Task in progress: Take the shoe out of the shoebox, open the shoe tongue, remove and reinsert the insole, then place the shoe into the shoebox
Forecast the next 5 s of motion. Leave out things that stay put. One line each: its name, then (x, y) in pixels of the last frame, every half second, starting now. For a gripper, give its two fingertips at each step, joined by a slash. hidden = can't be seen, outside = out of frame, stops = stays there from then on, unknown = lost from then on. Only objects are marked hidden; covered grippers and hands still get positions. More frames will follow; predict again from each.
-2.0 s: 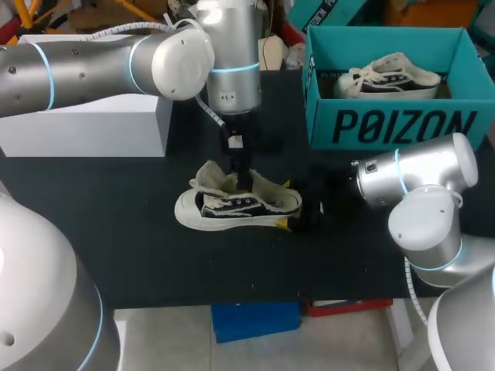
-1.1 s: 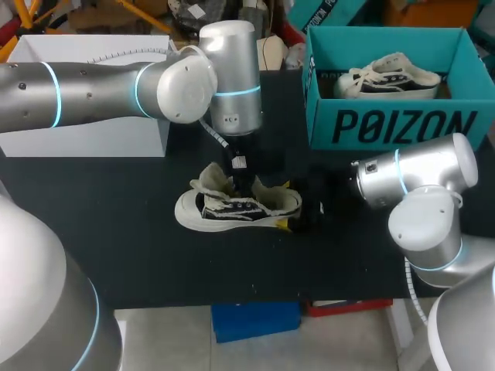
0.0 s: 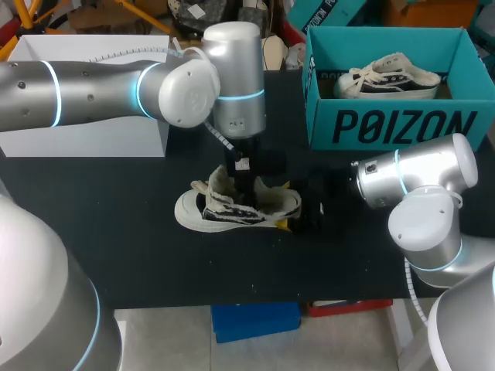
blue and white insole: hidden hidden hidden hidden hidden hidden hidden hidden (237, 203) (239, 199) (246, 197)
robot's left gripper: (251, 217)/(250, 224) (245, 212)/(245, 221) (241, 210)/(242, 219) (244, 209)/(245, 220) (243, 203)/(244, 219) (236, 199)/(238, 213) (235, 210)/(236, 212) (233, 205)/(233, 206) (232, 205)/(232, 205) (235, 203)/(235, 204) (248, 198)/(248, 199)

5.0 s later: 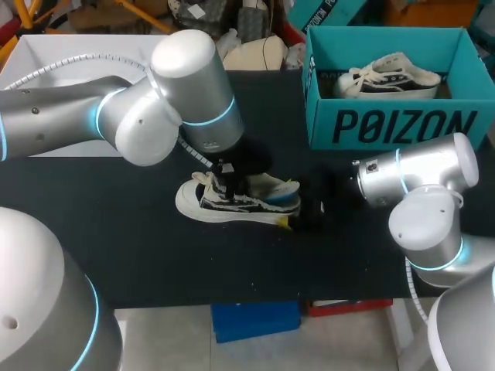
blue and white insole: (246, 197) (248, 196) (252, 198) (252, 198) (253, 197) (254, 196) (262, 186) (273, 172) (286, 153) (282, 150) (285, 147)
robot's left gripper: (248, 198)/(248, 199) (253, 195)/(253, 197) (256, 184)/(256, 211) (258, 184)/(259, 207) (270, 184)/(271, 200) (275, 190)/(275, 194) (278, 190)/(278, 194) (298, 166)/(298, 170) (304, 145)/(304, 149) (300, 145)/(300, 149) (302, 130)/(302, 132)

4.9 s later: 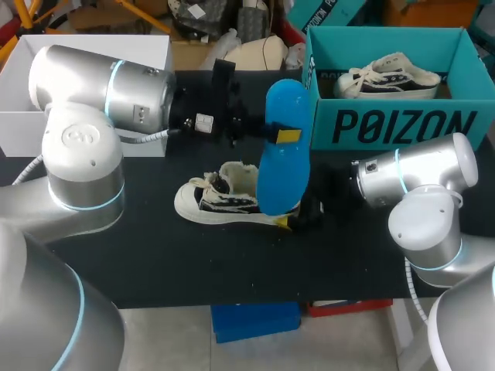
blue and white insole: (285, 148) (284, 140) (287, 136) (292, 133) (297, 129) (303, 125) stops
robot's left gripper: (300, 132)/(300, 135) (302, 118)/(302, 120) (303, 117)/(303, 118) (312, 106)/(312, 108) (319, 107)/(319, 109) (322, 99)/(322, 102) stops
robot's right gripper: (275, 223)/(277, 196) (275, 223)/(277, 196) (275, 223)/(277, 196) (275, 223)/(277, 196) (275, 223)/(277, 196) (275, 226)/(278, 197) (281, 227)/(285, 197) (284, 223)/(289, 193) (282, 220)/(285, 189) (279, 220)/(282, 189) (278, 220)/(281, 190)

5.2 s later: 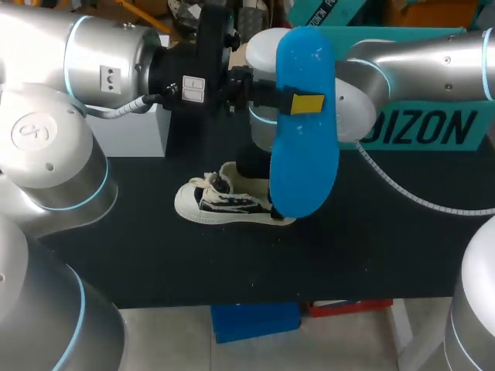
robot's right gripper: (277, 220)/(280, 190) (272, 214)/(277, 184) (279, 214)/(283, 183) (280, 216)/(284, 186) (281, 220)/(285, 191) (283, 224)/(287, 195) (286, 215)/(289, 185) (274, 208)/(277, 177) (273, 196)/(275, 164) (261, 191)/(262, 161) (252, 191)/(254, 164)

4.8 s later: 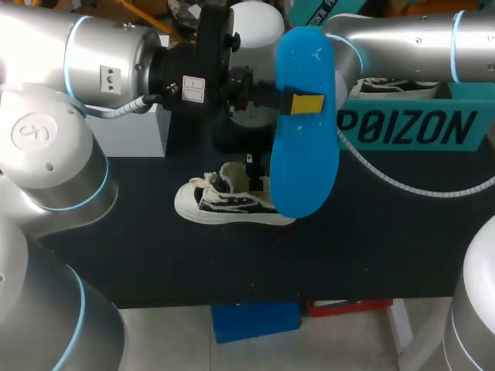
black and white canvas sneaker: (237, 199) (237, 198) (240, 193) (250, 172) (258, 154) (264, 150) (263, 158) (256, 166) (259, 173) (265, 177) (265, 177)
robot's right gripper: (255, 192)/(256, 163) (254, 189)/(255, 175) (255, 182)/(255, 182) (261, 178)/(261, 178) (278, 146)/(278, 146) (283, 147)/(284, 147) (280, 157)/(280, 157) (270, 162)/(270, 162) (273, 173)/(274, 173) (276, 175)/(290, 177) (262, 148)/(299, 158)

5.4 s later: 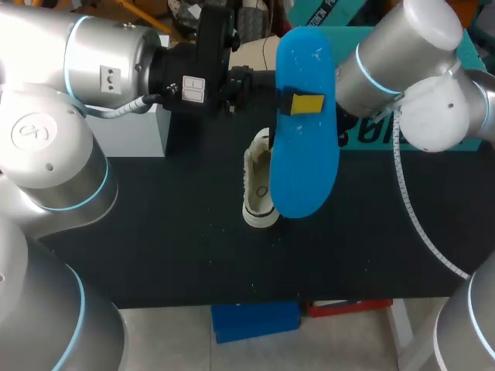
blue and white insole: (305, 124) (305, 124) (305, 124) (305, 124) (306, 119) (307, 130) (309, 146) (308, 161) (296, 177) (285, 192) (276, 206)
robot's left gripper: (322, 100)/(322, 102) (322, 100)/(322, 102) (322, 100)/(322, 102) (322, 100)/(322, 102) (322, 100)/(322, 102) (328, 130)/(327, 135) (324, 142)/(324, 148) (327, 163)/(327, 169) (299, 193)/(298, 198) (300, 203)/(299, 207) (290, 224)/(288, 226)
robot's right gripper: (270, 146)/(304, 158) (271, 133)/(301, 151) (278, 118)/(298, 144) (286, 114)/(294, 143) (292, 110)/(292, 139) stops

